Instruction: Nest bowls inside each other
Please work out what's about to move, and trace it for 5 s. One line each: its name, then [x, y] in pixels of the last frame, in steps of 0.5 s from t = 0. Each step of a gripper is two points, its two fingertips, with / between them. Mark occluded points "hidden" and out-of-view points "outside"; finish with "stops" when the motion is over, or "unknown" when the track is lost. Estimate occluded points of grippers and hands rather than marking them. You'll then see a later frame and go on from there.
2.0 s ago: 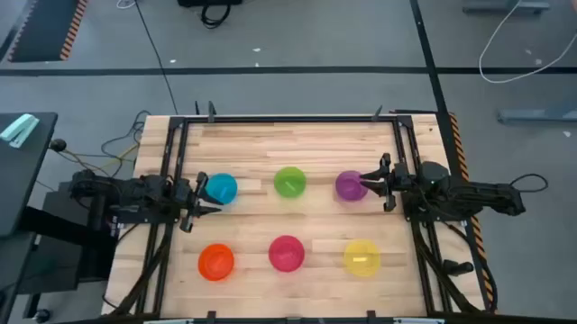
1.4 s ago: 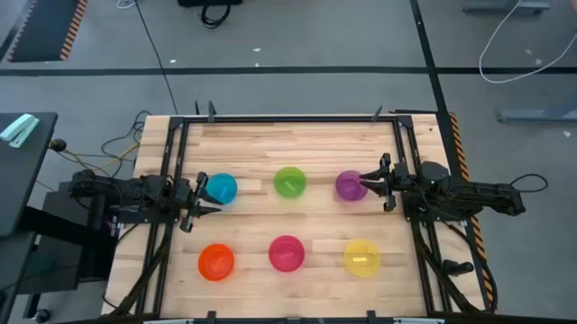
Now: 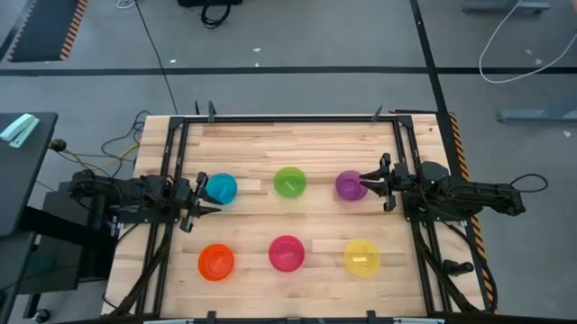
robot's left gripper: [223, 204]/[221, 210] [223, 205]/[221, 209] [223, 204]/[221, 210] [223, 204]/[221, 210] [219, 200]/[218, 205] [216, 186]/[216, 190] [221, 168]/[222, 172] [230, 169]/[231, 172] [231, 169]/[232, 173] [232, 172]/[233, 175] [233, 174]/[235, 178]
robot's right gripper: [359, 182]/[359, 176] [359, 182]/[359, 176] [359, 182]/[359, 176] [359, 182]/[359, 176] [359, 182]/[359, 176] [365, 175]/[365, 169] [360, 161]/[362, 157] [355, 155]/[359, 151] [356, 157]/[360, 155] [358, 171]/[362, 168] [359, 177]/[363, 174]

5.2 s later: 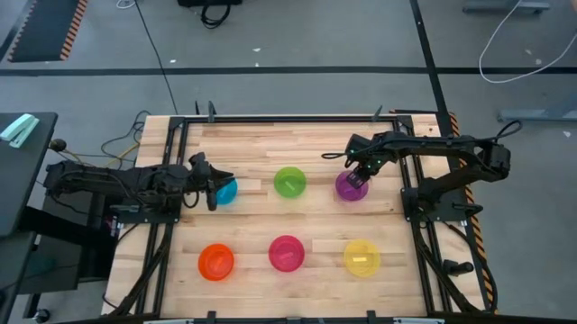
purple plastic bowl: [352, 185] [352, 185] [352, 185] [349, 184] [344, 183] [346, 197] [358, 226] [367, 254] [366, 259] [364, 258] [361, 256]
robot's right gripper: [359, 177]/[362, 173] [357, 175]/[361, 172] [355, 177]/[358, 173] [355, 175]/[356, 174] [353, 173]/[353, 173] [348, 182]/[348, 182] [365, 209]/[365, 209] [373, 240]/[373, 240] [374, 245]/[374, 245] [367, 243]/[367, 243] [366, 241]/[366, 241]

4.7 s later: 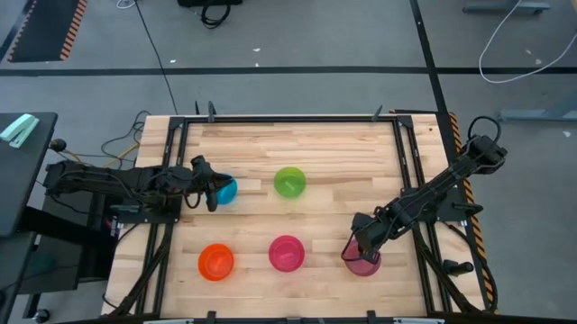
purple plastic bowl: [362, 257] [360, 255] [357, 250] [356, 249] [353, 251] stops
yellow plastic bowl: [362, 257] [360, 255] [357, 250] [356, 249] [353, 251] stops
robot's left gripper: [232, 177]/[233, 180] [232, 177]/[233, 180] [232, 177]/[233, 180] [232, 177]/[233, 180] [232, 177]/[233, 180] [232, 177]/[233, 180] [232, 178]/[233, 180] [231, 173]/[232, 176] [222, 182]/[223, 184] [208, 180]/[210, 180] [206, 177]/[208, 178]
robot's right gripper: [367, 243]/[367, 243] [364, 239]/[364, 239] [361, 234]/[361, 234] [360, 235]/[360, 235] [357, 237]/[358, 235] [356, 237]/[356, 235] [355, 237]/[357, 233] [344, 223]/[345, 219] [326, 184]/[328, 181] [328, 179]/[330, 176] [328, 184]/[329, 181]

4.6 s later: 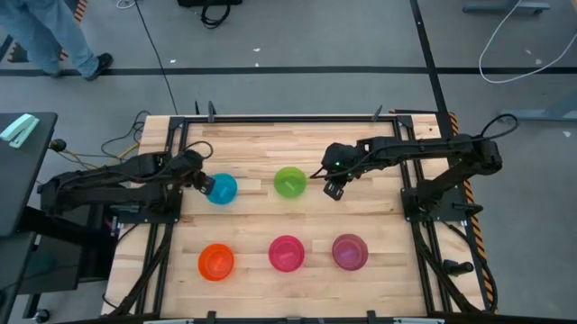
blue plastic bowl: [221, 189] [220, 188] [219, 187] [220, 190] [220, 194] [221, 199] [212, 221] [210, 243] [212, 257] [218, 262] [232, 254]
orange plastic bowl: [215, 262] [215, 262] [215, 262] [215, 262] [215, 262] [215, 262] [215, 262] [215, 262] [214, 261] [218, 262] [232, 254]
robot's left gripper: [207, 178]/[209, 179] [210, 176]/[212, 177] [209, 175]/[213, 177] [210, 175]/[211, 175] [212, 181]/[212, 181] [211, 187]/[211, 187] [203, 212]/[203, 212] [206, 234]/[206, 234] [202, 246]/[202, 246] [208, 248]/[208, 248] [227, 237]/[227, 237]

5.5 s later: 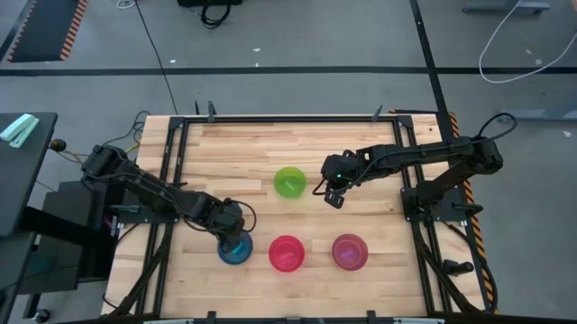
blue plastic bowl: [234, 248] [234, 248] [234, 247] [234, 247] [236, 245] [238, 242] [251, 229] [265, 206] [273, 183] [286, 177] [288, 174]
orange plastic bowl: [234, 248] [234, 248] [234, 247] [234, 247] [236, 245] [238, 242] [251, 229] [265, 206] [273, 183] [286, 177] [288, 174]
robot's left gripper: [229, 232]/[230, 233] [231, 229]/[234, 234] [231, 226]/[234, 232] [231, 229]/[234, 234] [231, 230]/[234, 235] [234, 228]/[234, 229] [249, 216]/[249, 216] [260, 192]/[260, 192] [269, 170]/[269, 170] [281, 165]/[281, 166] [284, 163]/[284, 164]
robot's right gripper: [328, 185]/[329, 182] [328, 185]/[329, 182] [328, 185]/[329, 182] [327, 185]/[329, 182] [327, 185]/[329, 182] [329, 185]/[330, 182] [332, 196]/[333, 192] [342, 209]/[343, 205] [344, 217]/[345, 213] stops

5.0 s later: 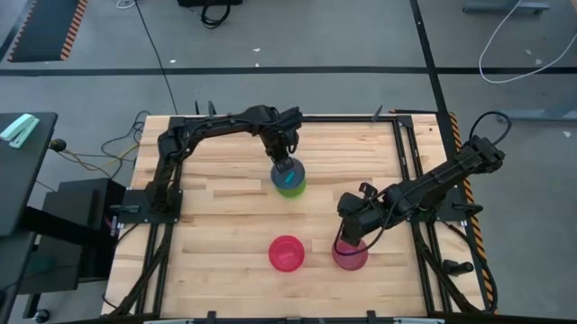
robot's left gripper: [284, 163]/[284, 164] [286, 169]/[287, 170] [284, 171]/[284, 171] [284, 172]/[286, 175] [288, 169]/[291, 174] [278, 202]/[279, 208] [271, 231]/[271, 238] [264, 248]/[264, 255] [261, 257]/[261, 264] stops
robot's right gripper: [344, 217]/[345, 213] [343, 216]/[345, 213] [343, 216]/[345, 212] [343, 216]/[345, 212] [343, 216]/[345, 212] [350, 222]/[352, 218] [363, 236]/[365, 232] [364, 242]/[365, 238] [357, 238]/[359, 232] stops

